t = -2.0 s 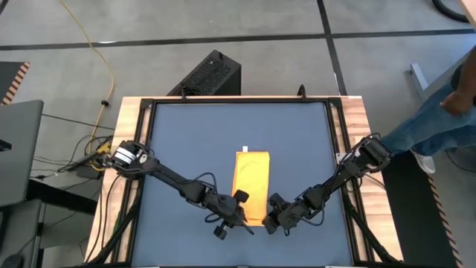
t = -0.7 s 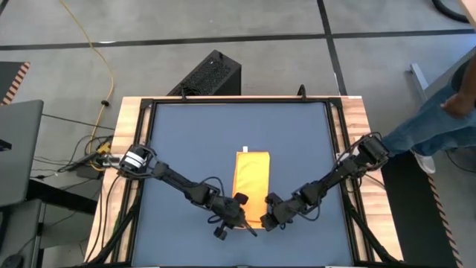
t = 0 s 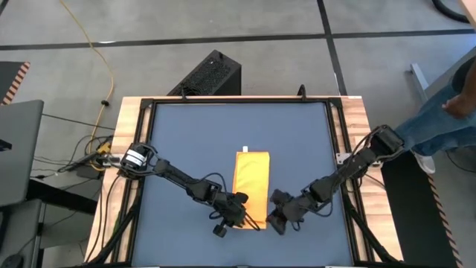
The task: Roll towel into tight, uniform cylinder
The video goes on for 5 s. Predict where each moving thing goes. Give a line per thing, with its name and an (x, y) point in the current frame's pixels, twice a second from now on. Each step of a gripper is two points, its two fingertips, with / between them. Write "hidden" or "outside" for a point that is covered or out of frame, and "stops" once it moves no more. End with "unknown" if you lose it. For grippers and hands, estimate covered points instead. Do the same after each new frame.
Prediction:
yellow-orange towel: (250, 190) (250, 190) (250, 190) (250, 190) (249, 189) (249, 189) (254, 193) (257, 197) stops
robot's left gripper: (238, 225)/(237, 227) (239, 224)/(238, 226) (239, 224)/(238, 226) (239, 224)/(238, 226) (239, 222)/(238, 224) (239, 221)/(238, 223) (238, 219)/(237, 221) (239, 224)/(238, 226) (231, 226)/(231, 227) (234, 226)/(228, 234) (236, 224)/(231, 232)
robot's right gripper: (266, 221)/(268, 218) (261, 240)/(260, 235) (260, 236)/(259, 230) (262, 237)/(260, 226) (262, 227)/(261, 217) (261, 226)/(261, 222) (264, 231)/(265, 230) (266, 238)/(266, 237) stops

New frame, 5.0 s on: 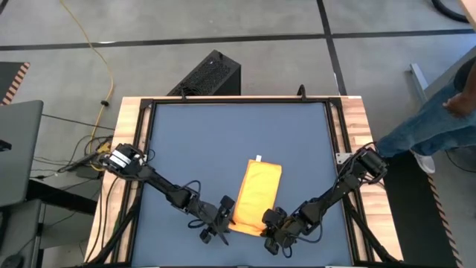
robot's left gripper: (236, 224)/(231, 232) (236, 224)/(235, 225) (235, 223)/(235, 223) (233, 219)/(233, 220) (235, 221)/(233, 223) (245, 226)/(243, 229) (248, 224)/(246, 227) (249, 223)/(248, 226) (244, 223)/(242, 226) (244, 222)/(242, 225) (240, 222)/(239, 225)
robot's right gripper: (264, 238)/(264, 238) (263, 239)/(264, 238) (264, 240)/(264, 239) (265, 237)/(266, 236) (267, 237)/(268, 236) (267, 235)/(268, 235) (267, 235)/(268, 235) (267, 235)/(268, 234) (267, 234)/(267, 234) (266, 234)/(267, 234) (269, 229)/(272, 227)

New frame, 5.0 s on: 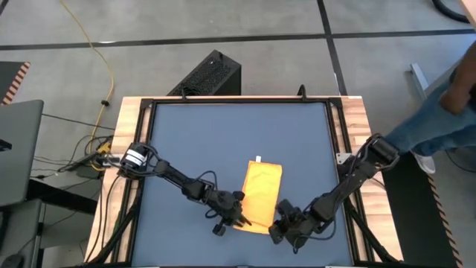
robot's right gripper: (269, 230)/(273, 227) (262, 239)/(262, 233) (267, 237)/(266, 231) (267, 232)/(267, 225) (268, 230)/(268, 229) (270, 235)/(271, 234) stops

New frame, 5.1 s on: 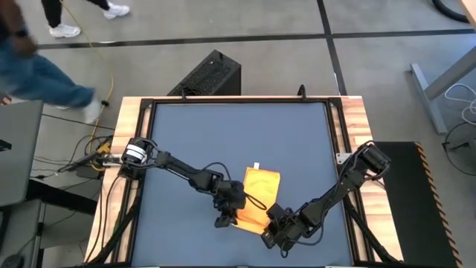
robot's left gripper: (233, 223)/(233, 224) (229, 217)/(228, 220) (239, 222)/(237, 224) (240, 228)/(235, 234) (246, 218)/(241, 225) (248, 211)/(244, 219) (244, 214)/(241, 220) (240, 223)/(240, 224) (238, 225)/(238, 225) stops
robot's right gripper: (268, 232)/(269, 232) (269, 227)/(270, 227) (269, 225)/(270, 225) (269, 225)/(269, 224) (267, 225)/(268, 225) (267, 225)/(267, 224) (266, 225)/(268, 224) (264, 226)/(267, 224) (269, 228)/(271, 225) (262, 238)/(262, 233) (261, 243)/(261, 229)

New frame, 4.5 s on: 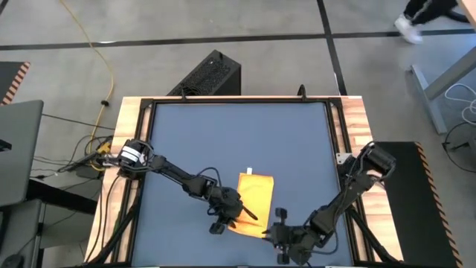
robot's left gripper: (236, 227)/(236, 227) (236, 226)/(236, 226) (235, 227)/(235, 227) (235, 226)/(233, 228) (228, 227)/(226, 230) (230, 220)/(227, 226) (236, 224)/(233, 229) (240, 225)/(237, 230) (242, 218)/(240, 223) (237, 223)/(235, 228) (231, 230)/(229, 234)

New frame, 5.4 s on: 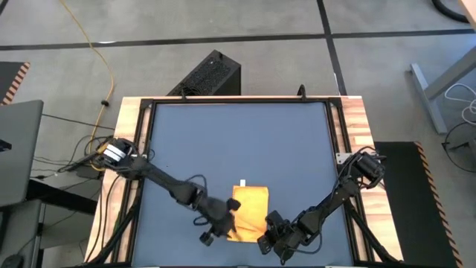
robot's right gripper: (262, 240)/(263, 240) (261, 239)/(262, 238) (261, 239)/(262, 238) (264, 241)/(267, 238) (272, 247)/(275, 243) (259, 256)/(258, 249) (263, 254)/(261, 241) (260, 256)/(257, 244) (262, 251)/(260, 240) (261, 255)/(259, 243) (261, 256)/(259, 244)

